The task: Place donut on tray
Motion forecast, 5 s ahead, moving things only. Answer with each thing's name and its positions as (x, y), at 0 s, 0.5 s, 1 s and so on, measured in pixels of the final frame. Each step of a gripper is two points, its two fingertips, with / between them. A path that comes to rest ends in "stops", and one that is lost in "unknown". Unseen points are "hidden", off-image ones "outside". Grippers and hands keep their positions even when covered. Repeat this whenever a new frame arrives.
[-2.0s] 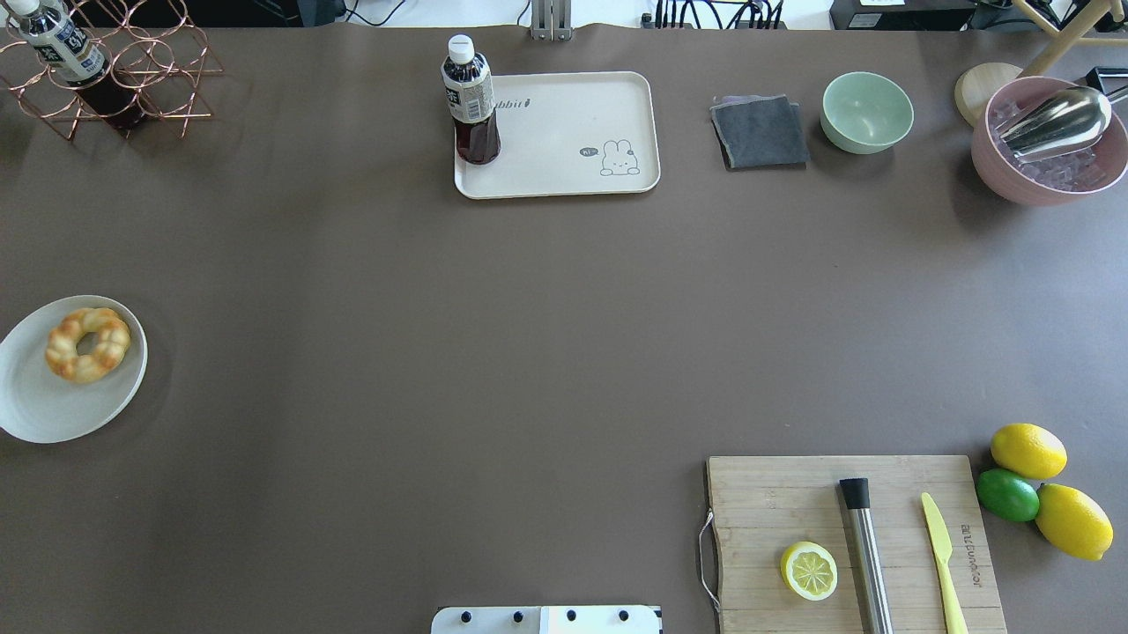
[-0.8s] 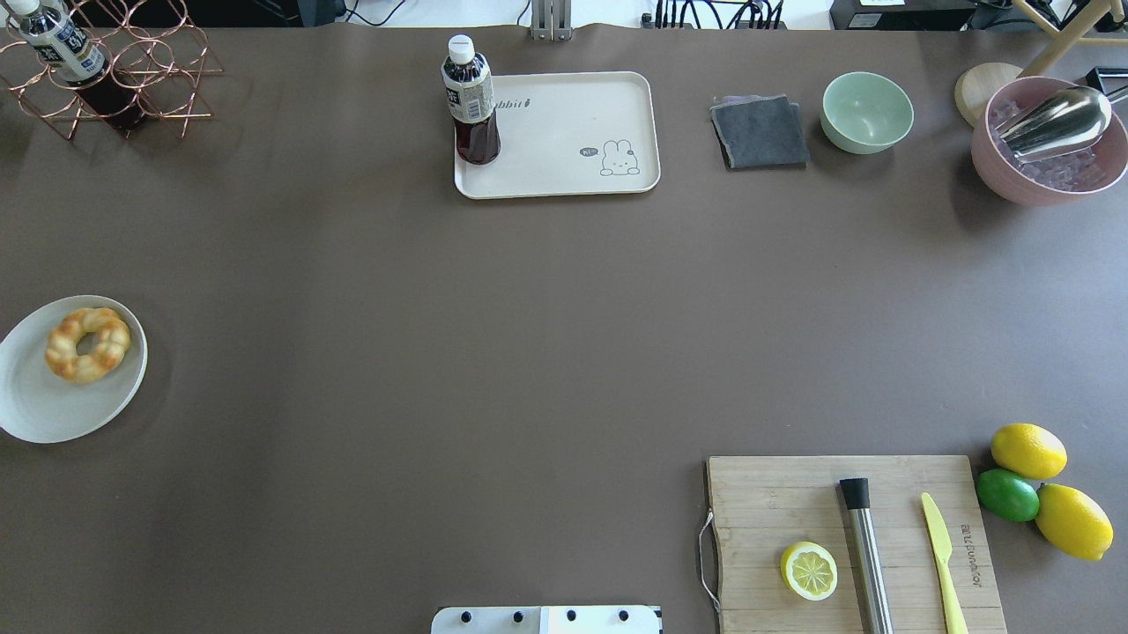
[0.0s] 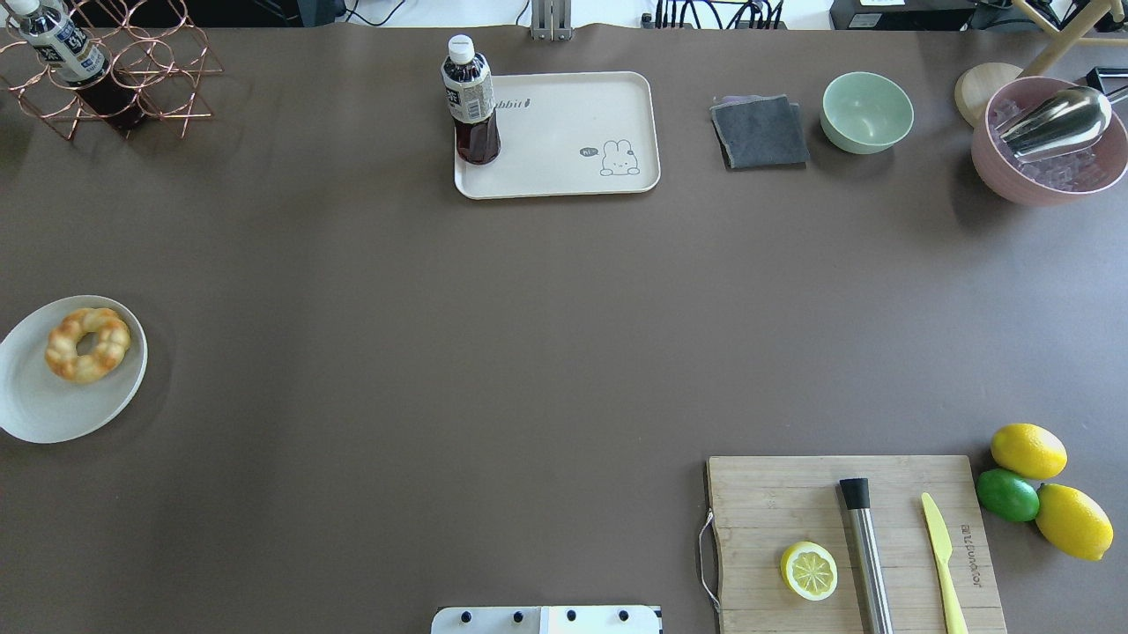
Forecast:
robot's left gripper: outside outside outside outside outside outside outside outside outside outside/(5, 360) outside/(13, 367)

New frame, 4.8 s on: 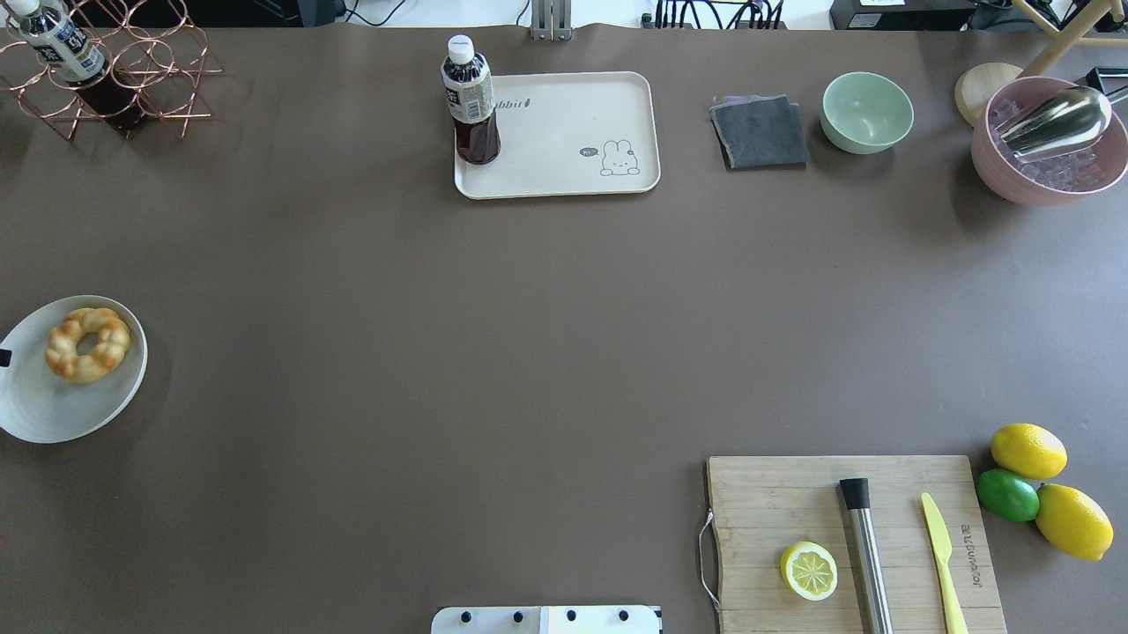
white round plate: (69, 368) (69, 368) (87, 348) (115, 318) (142, 289) (231, 266) (312, 257) (481, 276) (543, 292) (557, 292) (565, 290)
golden twisted donut: (88, 343) (88, 343) (107, 324) (135, 295) (163, 266) (249, 243) (326, 234) (478, 251) (537, 265) (551, 266) (558, 263)
robot's left gripper: outside/(10, 365) outside/(13, 367) (6, 363)/(9, 364) (8, 350)/(11, 350) (48, 292)/(50, 292) (156, 265)/(158, 265) (274, 266)/(276, 266) (415, 295)/(417, 294) (467, 310)/(470, 309) (485, 308)/(488, 307) (486, 308)/(489, 307)
robot's right gripper: outside outside outside outside (1111, 193)/outside (962, 173)/(1018, 162) (797, 177)/(858, 175) (674, 228)/(737, 235) (639, 254)/(704, 267) (627, 260)/(692, 277) (632, 263)/(682, 276)

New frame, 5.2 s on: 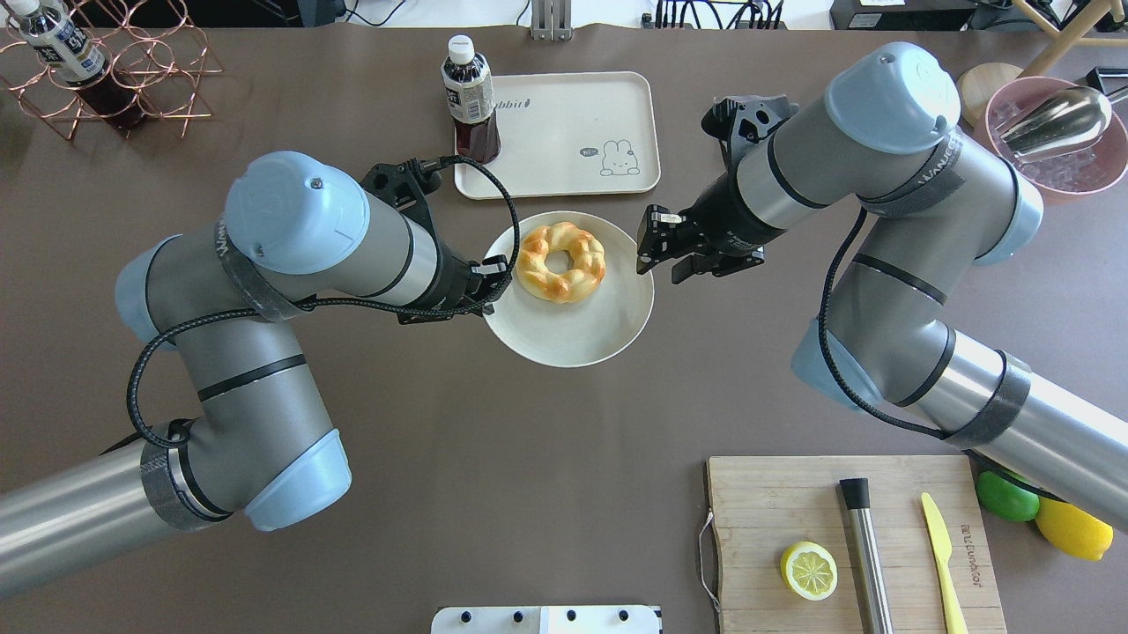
white round plate: (567, 289) (573, 290) (578, 290) (579, 291) (581, 291) (580, 291) (575, 291) (570, 274) (590, 271) (599, 268) (600, 177)
golden twisted donut: (561, 262) (565, 263) (570, 264) (572, 264) (574, 264) (573, 264) (567, 263) (556, 252) (576, 249) (585, 247) (594, 160)
robot's left gripper: (485, 308)/(488, 307) (491, 307)/(494, 306) (495, 310)/(498, 309) (495, 311)/(498, 310) (497, 310)/(500, 309) (497, 310)/(499, 309) (494, 309)/(500, 307) (465, 316)/(520, 295) (453, 309)/(521, 281) (441, 294)/(509, 266) (372, 263)/(441, 240)
robot's right gripper: (639, 267)/(672, 275) (645, 266)/(660, 270) (639, 261)/(663, 267) (631, 255)/(684, 269) (632, 264)/(689, 278) (648, 273)/(662, 277) (647, 274)/(651, 276) (648, 275)/(650, 276) (662, 272)/(665, 272) (688, 261)/(691, 262) (687, 184)/(690, 185)

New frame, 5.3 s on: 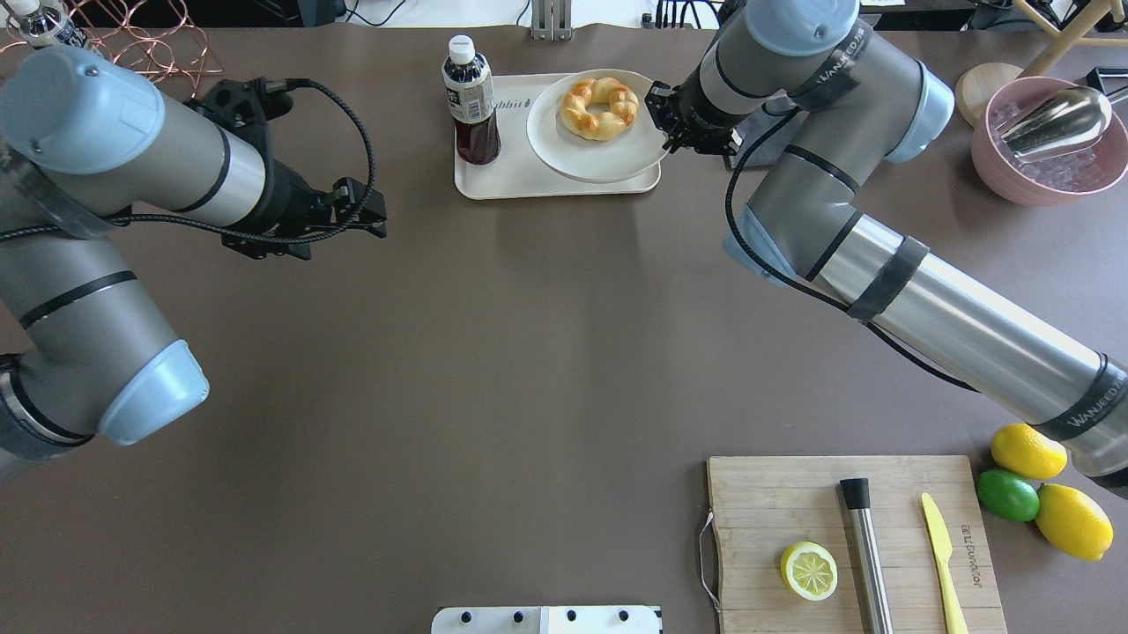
white round plate: (601, 125) (594, 102) (575, 118) stops
golden twisted donut: (599, 109) (596, 86) (575, 102) stops
robot's left gripper: (306, 249)/(375, 229) (215, 226)/(286, 211) (197, 216)/(268, 200) (60, 184)/(134, 173) outside outside outside outside outside outside outside
robot's right gripper: (668, 143)/(670, 145) (658, 120)/(660, 121) (637, 135)/(639, 136) (632, 138)/(634, 139) (635, 128)/(641, 131) (607, 97)/(650, 123) (689, 142)/(747, 174) (895, 180)/(969, 187) (1124, 200)/outside outside outside

